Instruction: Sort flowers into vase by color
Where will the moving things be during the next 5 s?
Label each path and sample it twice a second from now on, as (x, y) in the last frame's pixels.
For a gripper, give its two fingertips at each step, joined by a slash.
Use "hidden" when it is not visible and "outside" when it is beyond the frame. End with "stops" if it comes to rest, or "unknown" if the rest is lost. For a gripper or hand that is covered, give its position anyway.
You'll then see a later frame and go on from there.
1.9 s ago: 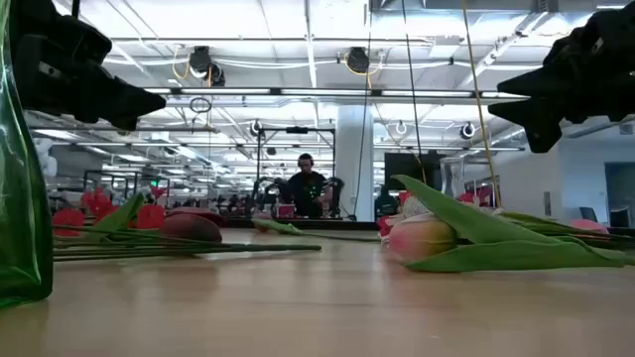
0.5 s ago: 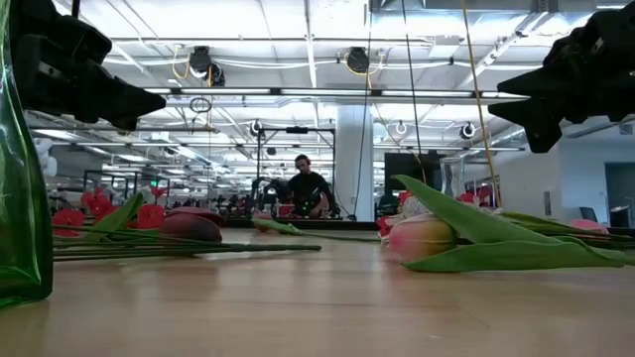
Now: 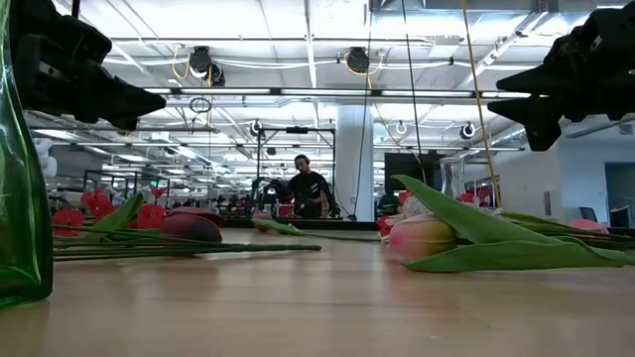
white flower bunch: (491, 218) (491, 218) (491, 218) (491, 218) (491, 218) (491, 218) (491, 218) (491, 218) (491, 182) (480, 121) (457, 60)
robot's right gripper: (496, 87)/(487, 107) (489, 88)/(484, 106) (475, 56)/(476, 73) (478, 64)/(475, 79) (517, 145)/(508, 152) (524, 190)/(506, 191) (545, 242)/(525, 239) (556, 268)/(540, 265) (557, 262)/(555, 261) (482, 115)/(482, 115) (448, 73)/(448, 73)

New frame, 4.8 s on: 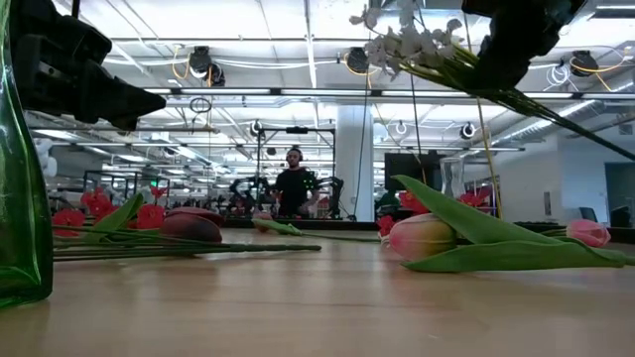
white flower bunch: (464, 61) (447, 57) (436, 55) (446, 44) (460, 16) hidden hidden hidden hidden hidden hidden
green glass vase: (16, 183) (16, 183) (16, 183) (16, 183) (16, 183) (16, 183) (16, 183) (19, 181) (25, 177) (34, 174) (36, 173)
robot's right gripper: (467, 88)/(467, 88) (422, 56)/(422, 56) (423, 63)/(423, 64) (429, 52)/(428, 53) outside outside outside outside outside outside outside

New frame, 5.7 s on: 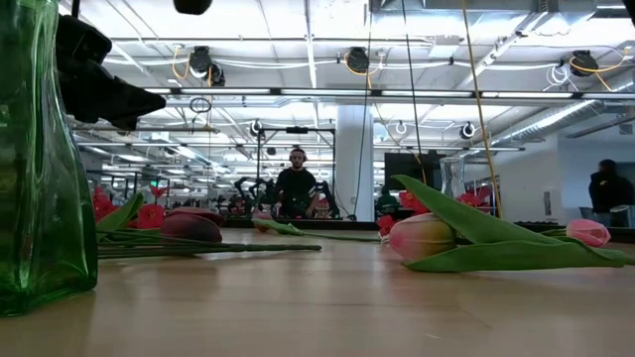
robot's left gripper: (164, 107)/(160, 105) (164, 107)/(160, 105) (164, 107)/(160, 105) (164, 107)/(160, 105) (163, 103)/(159, 100) (159, 99)/(156, 93) (149, 82)/(146, 75) (153, 62)/(152, 57) (135, 98)/(133, 97) (128, 134)/(122, 134) (137, 159)/(132, 158)
robot's right gripper: outside outside (391, 83)/(376, 110) (389, 106)/(385, 126) (398, 93)/(410, 114) (478, 10)/(484, 42) (609, 57)/(602, 90) (591, 108)/(588, 133) (546, 103)/(541, 126) (508, 92)/(511, 117) (474, 96)/(485, 118)

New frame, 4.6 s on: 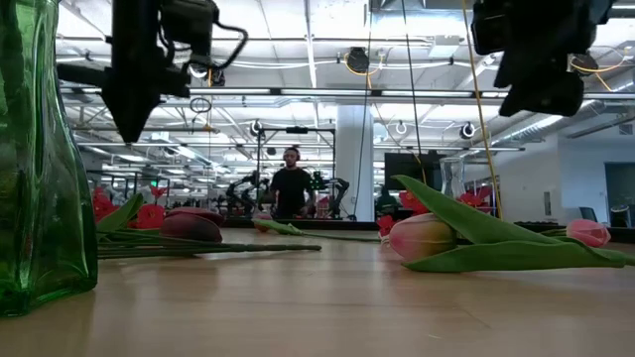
red flower bunch: (117, 210) (117, 210) (117, 210) (136, 208) (155, 205) (180, 189) (226, 119) (272, 48) (312, 6) (344, 7) (369, 8)
robot's left gripper: (131, 141)/(125, 141) (133, 159)/(125, 158) (129, 183)/(104, 182) (142, 204)/(117, 206) (142, 232)/(121, 233) (158, 194)/(157, 194) (226, 73)/(225, 73) outside outside outside outside
robot's right gripper: (497, 89)/(502, 114) (473, 97)/(484, 119) (465, 97)/(477, 119) (463, 97)/(474, 118) (461, 97)/(473, 118) (454, 97)/(466, 118) (453, 108)/(466, 125) (448, 118)/(455, 130) (445, 75)/(446, 83) (413, 27)/(411, 37) (400, 18)/(393, 46)

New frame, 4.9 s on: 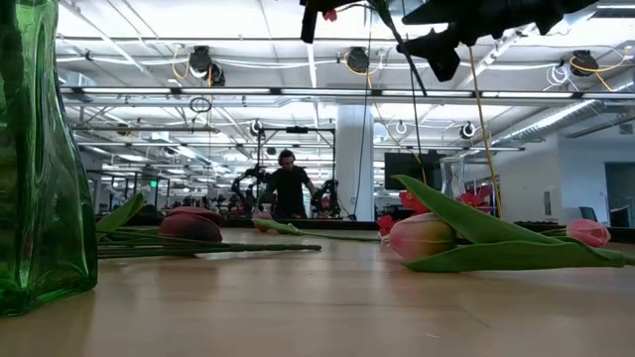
red flower bunch: (369, 8) (369, 10) (369, 12) (374, 13) (378, 15) (406, 22) (419, 50) (419, 77) (422, 95) (427, 106) (429, 121)
robot's left gripper: outside outside outside outside (359, 15)/(363, 3) outside (266, 0)/outside (260, 5)/outside (260, 2)/outside stops
robot's right gripper: (402, 21)/(396, 47) (385, 13)/(378, 40) (378, 22)/(374, 38) (372, 37)/(372, 38) (380, 38)/(380, 39) (414, 47)/(414, 47) (425, 83)/(425, 83) (419, 109)/(419, 109) (428, 124)/(428, 124) (433, 141)/(434, 142) (436, 141)/(440, 146)

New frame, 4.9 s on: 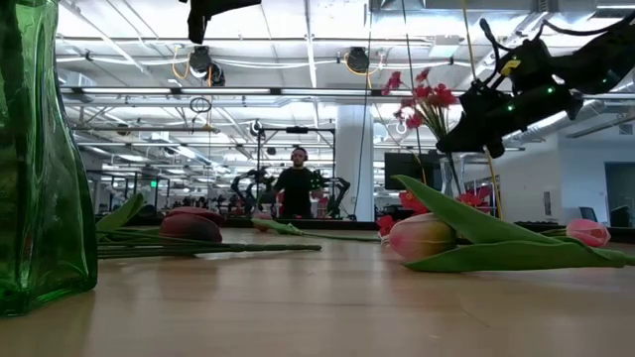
dark red tulip: (151, 227) (151, 227) (151, 227) (151, 227) (151, 227) (151, 227) (151, 227) (151, 227) (151, 227) (154, 225) (167, 214)
robot's left gripper: outside (260, 1)/outside (257, 13)/(260, 1) (247, 38)/(249, 27) (221, 62)/(222, 52) (179, 84)/(176, 75) (137, 112)/(130, 105) (124, 144)/(115, 140) (121, 184)/(105, 185) (119, 213)/(100, 215) (109, 250)/(91, 254)
robot's right gripper: (435, 146)/(438, 150) (450, 132)/(456, 139) (465, 112)/(470, 121) (471, 96)/(472, 103) (470, 100)/(470, 100) (447, 108)/(447, 108) (425, 105)/(425, 105) (431, 131)/(431, 131) stops

